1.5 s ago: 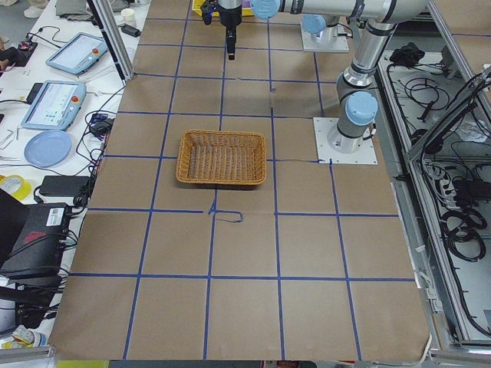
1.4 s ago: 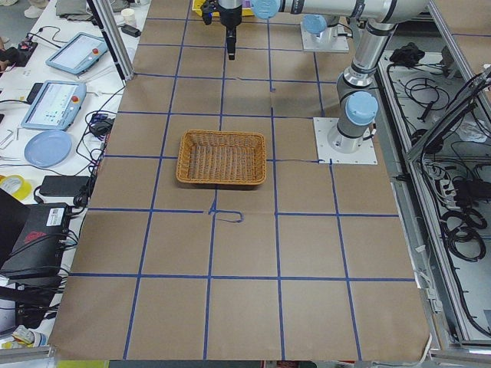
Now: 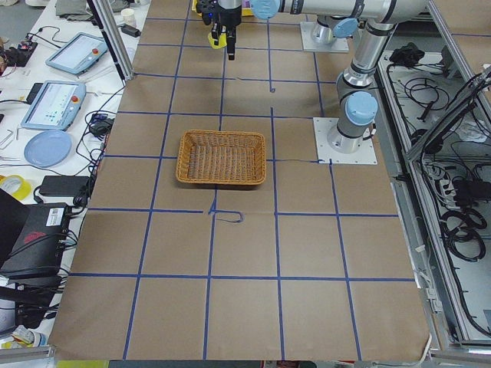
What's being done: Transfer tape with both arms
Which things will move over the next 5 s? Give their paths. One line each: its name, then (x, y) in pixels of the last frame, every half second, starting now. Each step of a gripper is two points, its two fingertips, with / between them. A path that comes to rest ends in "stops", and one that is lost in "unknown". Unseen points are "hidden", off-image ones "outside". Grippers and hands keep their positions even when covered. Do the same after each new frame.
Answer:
yellow tape roll: (218, 39) (224, 55) (229, 70) (232, 78) (232, 78) (232, 78) (232, 78) (232, 78) (222, 84) (211, 91) (215, 118)
left gripper: (216, 44)/(216, 41) (218, 58)/(220, 55) (220, 71)/(224, 69) (221, 77)/(226, 76) outside outside outside outside outside outside outside
right gripper: (232, 60)/(231, 55) (232, 60)/(231, 55) (232, 60)/(231, 55) (233, 62)/(232, 57) (234, 67)/(234, 62) (234, 73)/(234, 67) (234, 79)/(233, 73) (233, 85)/(232, 79) (222, 92)/(221, 86) (211, 99)/(211, 94) (212, 126)/(213, 122)

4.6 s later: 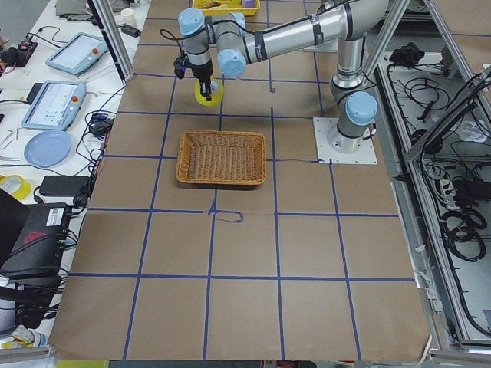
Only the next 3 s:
yellow tape roll: (209, 92) (217, 126) (222, 150) (222, 154) stops
right gripper: (208, 100)/(208, 96) (213, 135)/(214, 130) (216, 150)/(217, 145) (213, 125)/(211, 121) (214, 101)/(211, 96) (216, 77)/(215, 72) (218, 52)/(218, 47)

